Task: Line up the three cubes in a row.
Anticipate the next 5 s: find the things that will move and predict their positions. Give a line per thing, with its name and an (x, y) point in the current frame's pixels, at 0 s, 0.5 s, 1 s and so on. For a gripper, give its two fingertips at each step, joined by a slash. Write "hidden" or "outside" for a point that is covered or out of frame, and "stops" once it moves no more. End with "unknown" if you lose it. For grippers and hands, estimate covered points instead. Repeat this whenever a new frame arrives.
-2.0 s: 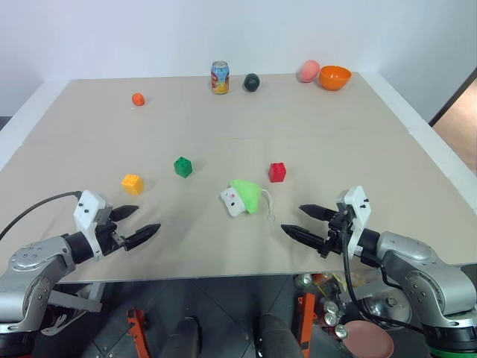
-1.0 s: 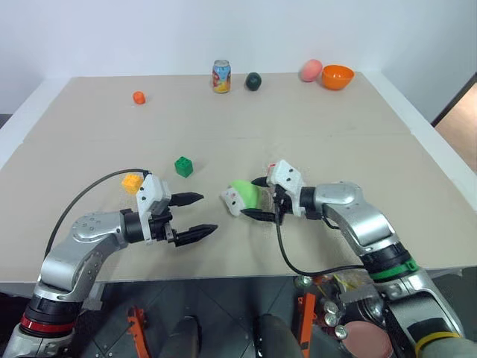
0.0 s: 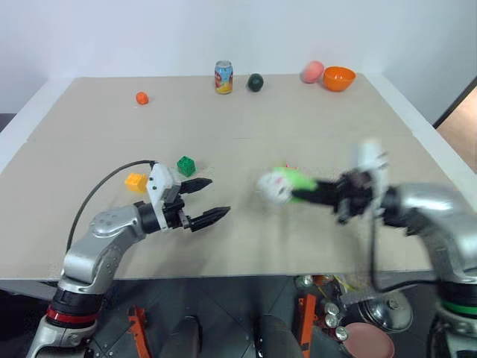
green and white plush toy: (286, 185) (333, 157) (323, 160) (328, 160) (328, 160) (328, 160) (327, 160) (327, 160) stops
red cube: (279, 172) (279, 172) (279, 172) (279, 172) (279, 172) (279, 172) (278, 172) (274, 175) (268, 177) (245, 197) (258, 204)
left gripper: (231, 207)/(212, 181) (237, 200)/(219, 177) (234, 204)/(217, 181) (220, 216)/(206, 189) (220, 218)/(206, 191) (220, 214)/(204, 189) (217, 211)/(199, 187) (210, 211)/(193, 186) (202, 212)/(186, 185) (195, 216)/(180, 188) (188, 220)/(172, 192)
right gripper: (291, 193)/(296, 183) (331, 160)/(344, 151) (322, 149)/(346, 139) (284, 187)/(310, 166) (274, 196)/(300, 181) (268, 184)/(291, 169) (258, 183)/(282, 166) (258, 183)/(279, 170) (260, 185)/(275, 175) (242, 208)/(247, 189) (255, 214)/(260, 197)

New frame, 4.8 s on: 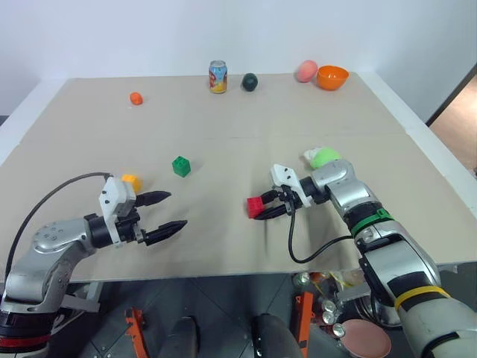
red cube: (256, 207) (261, 199) stops
green cube: (181, 166) (180, 166) (178, 166) (176, 166) (177, 166) (177, 166) (177, 166) (179, 165) (197, 167) (223, 179) (223, 193)
left gripper: (188, 222)/(171, 194) (189, 217)/(173, 190) (191, 210)/(172, 188) (194, 204)/(171, 188) (187, 197)/(159, 186) (182, 187)/(150, 179) (185, 175)/(154, 168) (185, 171)/(165, 166) (203, 175)/(191, 168) (227, 190)/(219, 178) (226, 204)/(220, 190)
right gripper: (253, 218)/(258, 200) (257, 210)/(262, 193) (271, 198)/(271, 172) (278, 177)/(276, 142) (245, 188)/(254, 155) (225, 207)/(240, 177) (223, 223)/(238, 194) (222, 220)/(237, 191) (229, 226)/(241, 194) (252, 240)/(261, 206) (272, 239)/(281, 208)

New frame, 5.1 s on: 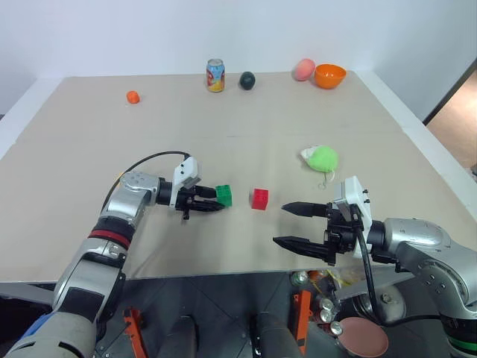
left gripper: (226, 207)/(221, 192) (227, 204)/(224, 189) (224, 207)/(221, 192) (215, 211)/(215, 191) (206, 215)/(209, 191) (206, 187)/(202, 162) (185, 162)/(162, 146) (150, 166)/(118, 160) (139, 173)/(105, 167) (143, 185)/(110, 177) (133, 186)/(113, 181)
right gripper: (272, 239)/(281, 207) (272, 239)/(281, 207) (271, 239)/(281, 208) (271, 237)/(280, 205) (271, 235)/(279, 202) (261, 216)/(271, 183) (237, 202)/(251, 171) (229, 207)/(242, 175) (229, 212)/(242, 179) stops

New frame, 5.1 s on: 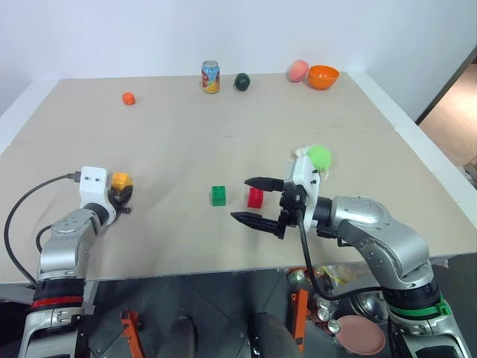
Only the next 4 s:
yellow cube: (121, 183) (170, 174) (180, 189) (187, 195) stops
left gripper: (131, 186)/(113, 181) (180, 183)/(167, 172) (187, 199)/(177, 185) (192, 205)/(184, 191) (189, 209)/(181, 194) (193, 206)/(186, 191) (193, 212)/(189, 186) (170, 204)/(162, 179) (151, 188)/(133, 171)
right gripper: (230, 213)/(244, 182) (249, 217)/(262, 186) (274, 210)/(285, 180) (273, 214)/(285, 182) (274, 216)/(285, 183) (275, 217)/(285, 186) (277, 219)/(287, 187) (270, 211)/(282, 180) (268, 200)/(284, 174)

